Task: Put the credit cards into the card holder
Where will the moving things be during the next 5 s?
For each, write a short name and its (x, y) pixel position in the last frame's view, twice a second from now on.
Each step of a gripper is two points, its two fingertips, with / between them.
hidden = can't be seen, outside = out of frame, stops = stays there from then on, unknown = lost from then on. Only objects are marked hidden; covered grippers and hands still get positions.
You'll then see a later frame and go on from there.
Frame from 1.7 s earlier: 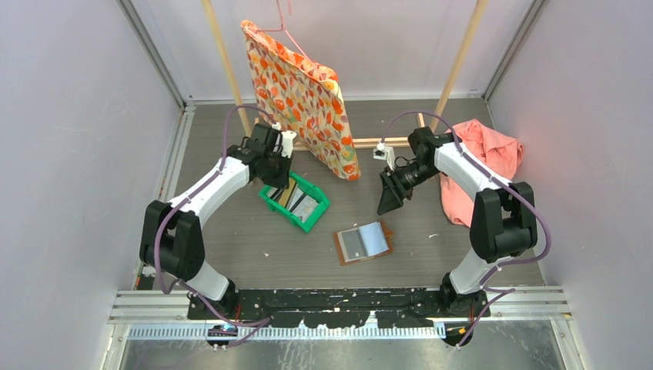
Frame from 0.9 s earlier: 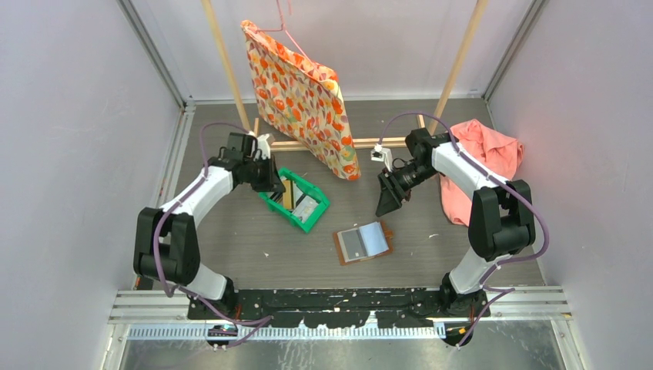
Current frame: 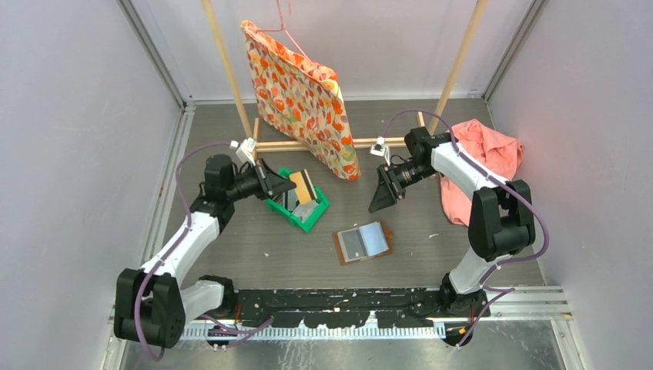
orange credit card with black stripe: (303, 186) (332, 201) (356, 214) (360, 214) (362, 218) (366, 233) (368, 222) (367, 223) (372, 217) (388, 209) (401, 215)
brown card holder with clear sleeves: (363, 242) (363, 242) (363, 242) (363, 242) (363, 242) (363, 242) (363, 242) (366, 240) (372, 236) (384, 230) (394, 226)
robot's left gripper: (296, 185)/(296, 185) (335, 205)/(335, 205) (348, 212)/(348, 212) (351, 210)/(352, 210) (351, 209)/(353, 209) (329, 223)/(333, 223) (347, 262)/(351, 262) (335, 261)/(351, 259) (343, 254)/(355, 249) (357, 237)/(367, 231) (369, 235)/(380, 230)
robot's right gripper: (369, 210)/(371, 207) (365, 201)/(366, 199) (366, 197)/(366, 196) (363, 199)/(363, 199) (363, 200)/(363, 200) (370, 220)/(370, 220) (373, 211)/(373, 211) (372, 214)/(372, 214) (372, 212)/(372, 212) (390, 199)/(390, 199) (407, 206)/(407, 206)

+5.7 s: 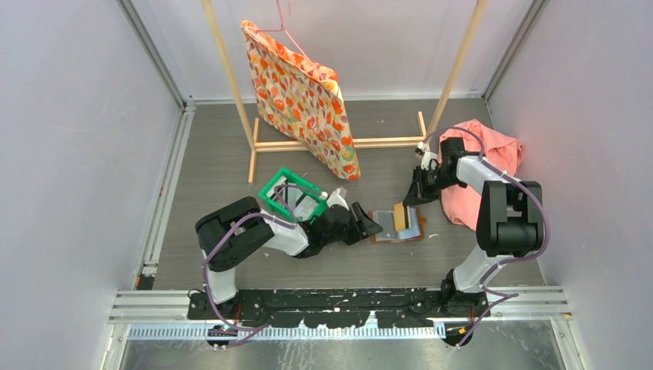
robot's left gripper: (369, 233)/(380, 227) (364, 226)/(375, 221) (356, 227)/(367, 225) (355, 230)/(366, 229) (358, 232)/(370, 232) (361, 235)/(373, 234) stops

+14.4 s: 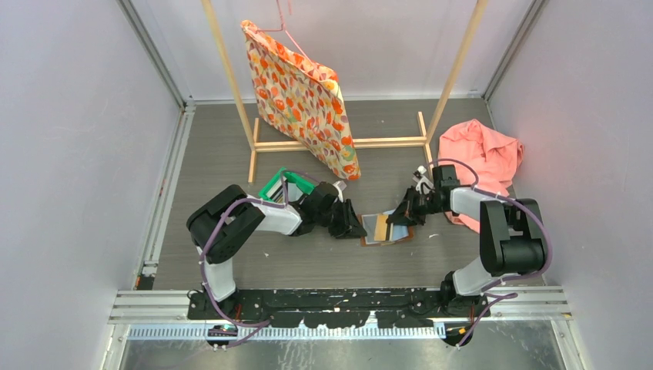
orange credit card with black stripe: (384, 228) (382, 229) (379, 226) (377, 225) (378, 224) (379, 220) (379, 214) stops
brown card holder with clear sleeves: (386, 228) (386, 228) (384, 225) (383, 222) (383, 223) (382, 219) (382, 214) stops
robot's left gripper: (360, 235)/(365, 232) (359, 235)/(365, 233) (359, 235)/(365, 233) (358, 235)/(364, 233) (359, 234)/(365, 232) (359, 230)/(364, 227) (358, 220)/(364, 217) (358, 217)/(364, 214) (357, 213)/(363, 210) (357, 210)/(363, 207) (357, 208)/(363, 205)
robot's right gripper: (387, 222)/(388, 223) (386, 225)/(386, 225) (382, 221)/(383, 222) (379, 220)/(380, 220) (381, 219)/(382, 220) (379, 213)/(379, 213) (379, 205)/(379, 205) (382, 208)/(382, 208) (384, 212)/(385, 213) stops

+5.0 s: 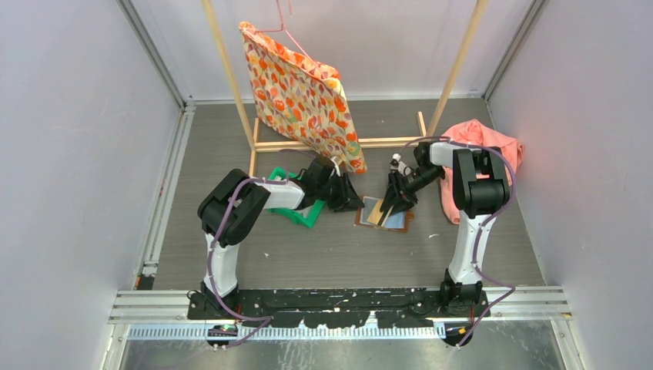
robot's left gripper: (357, 208)/(363, 205) (357, 208)/(363, 205) (358, 209)/(365, 206) (359, 210)/(366, 207) (359, 210)/(366, 207) (360, 210)/(366, 208) (360, 210)/(366, 208) (359, 210)/(366, 208) (359, 212)/(366, 209) (373, 211)/(383, 211) (393, 218)/(401, 219)

